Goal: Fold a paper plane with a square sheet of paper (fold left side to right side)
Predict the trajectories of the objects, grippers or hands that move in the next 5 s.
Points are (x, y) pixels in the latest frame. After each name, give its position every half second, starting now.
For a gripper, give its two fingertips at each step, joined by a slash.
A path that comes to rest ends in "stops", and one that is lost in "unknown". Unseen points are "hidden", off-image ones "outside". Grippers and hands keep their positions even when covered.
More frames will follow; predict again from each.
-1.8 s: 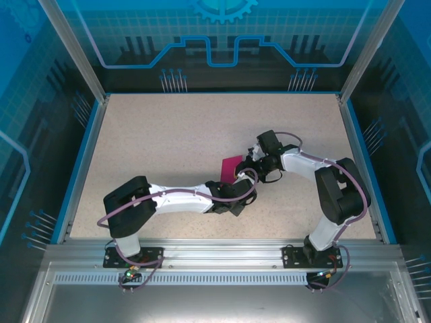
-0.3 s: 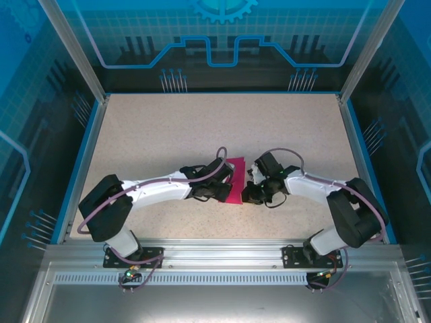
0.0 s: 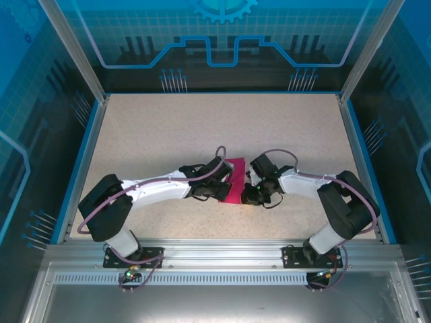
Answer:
robot's right gripper: (243, 203)/(244, 203) (243, 203)/(244, 203) (243, 203)/(244, 203) (242, 203)/(244, 203) (242, 203)/(244, 203) (242, 203)/(244, 203) (242, 203)/(244, 203) (242, 203)/(244, 203) (242, 203)/(244, 203) (241, 202)/(244, 202) (237, 183)/(239, 184)

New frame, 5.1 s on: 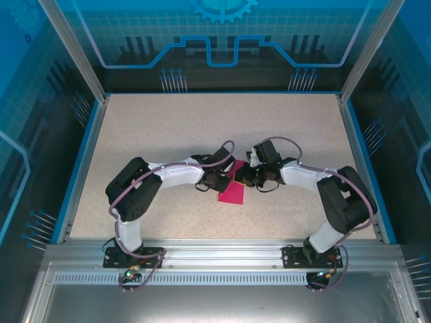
robot's left gripper: (220, 185)/(220, 185) (220, 185)/(220, 185) (220, 185)/(221, 185) (220, 185)/(221, 185) (215, 176)/(225, 180) (223, 188)/(231, 190) (226, 192)/(234, 194) (222, 198)/(229, 200) stops
robot's right gripper: (234, 180)/(236, 181) (231, 177)/(232, 178) (235, 182)/(237, 183) (236, 183)/(239, 184) (237, 183)/(239, 184) (237, 183)/(239, 184) (237, 183)/(239, 184) (237, 183)/(239, 184) (237, 183)/(239, 184) (238, 177)/(239, 177) (227, 189)/(228, 189)

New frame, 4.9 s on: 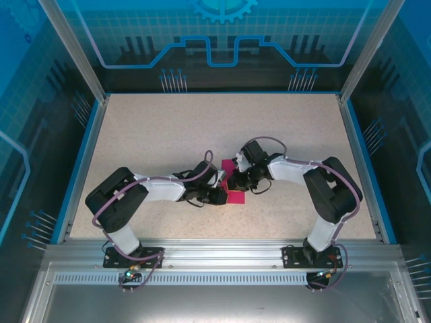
robot's left gripper: (223, 201)/(226, 201) (223, 201)/(225, 201) (223, 201)/(225, 201) (224, 200)/(227, 201) (232, 191)/(235, 192) (234, 192)/(236, 193) (228, 198)/(229, 199) (218, 205)/(220, 205) (225, 189)/(227, 189) (226, 193)/(228, 193) (226, 193)/(227, 193)
robot's right gripper: (228, 189)/(229, 189) (229, 191)/(230, 191) (234, 188)/(236, 188) (240, 183)/(241, 183) (239, 183)/(241, 183) (239, 183)/(241, 183) (239, 183)/(241, 183) (239, 183)/(241, 183) (239, 183)/(241, 183) (240, 182)/(241, 182) (232, 187)/(233, 188)

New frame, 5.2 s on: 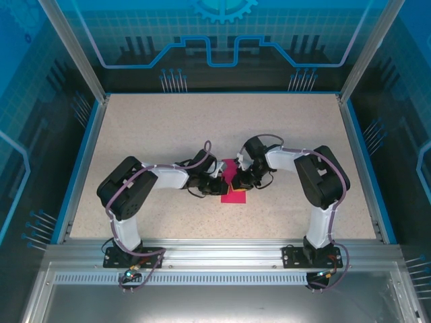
pink folded paper: (233, 181) (234, 181) (235, 180) (236, 180) (236, 180) (236, 180) (235, 180) (235, 178) (237, 173) (236, 133) (234, 135)
robot's left gripper: (226, 193)/(227, 193) (227, 193)/(227, 193) (225, 193)/(227, 193) (216, 183)/(225, 183) (223, 181)/(231, 182) (226, 181)/(227, 181) (222, 179)/(222, 179) (222, 179)/(223, 179) (203, 170)/(218, 169) (209, 155)/(220, 152) (220, 147)/(223, 146)
robot's right gripper: (233, 190)/(234, 190) (238, 187)/(240, 187) (246, 180)/(248, 181) (255, 174)/(261, 175) (252, 177)/(258, 178) (251, 177)/(257, 179) (243, 176)/(249, 178) (236, 179)/(241, 182) (240, 171)/(240, 171) (242, 140)/(242, 140) (236, 141)/(236, 141)

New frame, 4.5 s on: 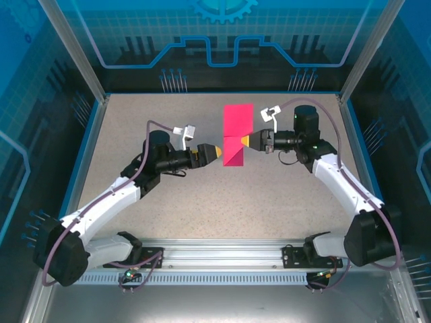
pink folded paper: (236, 133) (234, 135) (231, 137) (222, 145) (209, 158) (214, 171) (222, 178) stops
robot's left gripper: (209, 155)/(220, 152) (220, 147)/(223, 146) (221, 148)/(222, 147) (218, 154)/(219, 154) (207, 165)/(207, 165) (215, 179)/(216, 179) (225, 179)/(235, 184) (208, 164)/(228, 163) (194, 176)/(211, 170) (199, 176)/(214, 170) (203, 184)/(216, 178)
robot's right gripper: (242, 141)/(242, 141) (236, 141)/(236, 141) (235, 142)/(235, 141) (249, 139)/(256, 140) (290, 167)/(306, 170) (302, 166)/(319, 170) (298, 170)/(313, 174) (260, 169)/(273, 171) (223, 158)/(236, 158) (224, 164)/(236, 164) (226, 165)/(236, 165)

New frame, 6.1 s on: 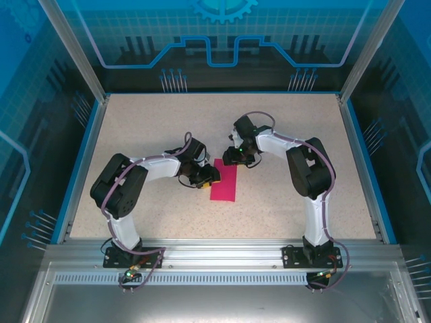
robot's left gripper: (211, 185)/(219, 181) (212, 184)/(218, 182) (212, 185)/(215, 184) (213, 185)/(213, 185) (215, 186)/(215, 186) (215, 186)/(215, 186) (213, 187)/(216, 186) (206, 173)/(213, 170) (222, 172)/(226, 170) stops
robot's right gripper: (226, 165)/(236, 165) (226, 165)/(236, 165) (225, 165)/(235, 164) (226, 166)/(239, 164) (222, 214)/(233, 198) (214, 208)/(221, 194) (217, 197)/(217, 197) (218, 198)/(218, 198) (219, 199)/(219, 199) (221, 189)/(221, 189) (228, 184)/(228, 184)

